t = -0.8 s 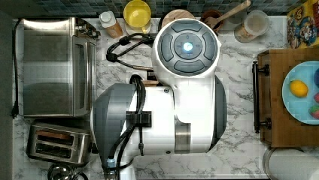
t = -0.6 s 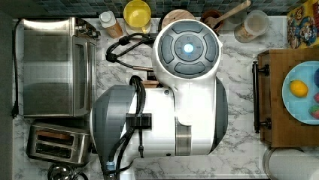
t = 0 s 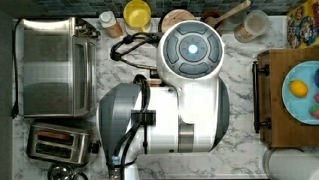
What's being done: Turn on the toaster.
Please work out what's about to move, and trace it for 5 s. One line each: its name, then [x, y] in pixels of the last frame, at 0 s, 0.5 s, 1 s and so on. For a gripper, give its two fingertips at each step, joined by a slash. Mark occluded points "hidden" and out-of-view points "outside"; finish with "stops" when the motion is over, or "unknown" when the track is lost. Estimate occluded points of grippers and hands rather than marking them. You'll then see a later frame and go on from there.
gripper: [175, 84]/[169, 84] [169, 101]/[164, 101] [149, 122]/[144, 122] [127, 142]/[123, 143] [117, 159]/[113, 161] [102, 173]/[98, 175] [93, 167]/[88, 169] [80, 162]/[75, 164] [82, 160]/[78, 162] [99, 154]/[95, 155] [98, 164]/[94, 164]

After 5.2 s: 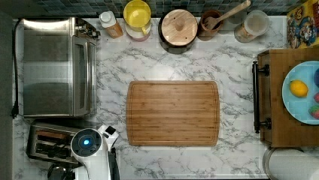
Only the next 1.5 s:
gripper: [97, 164]/[92, 165] [96, 161]/[91, 161] [92, 157]/[88, 157] [90, 151]/[86, 152]

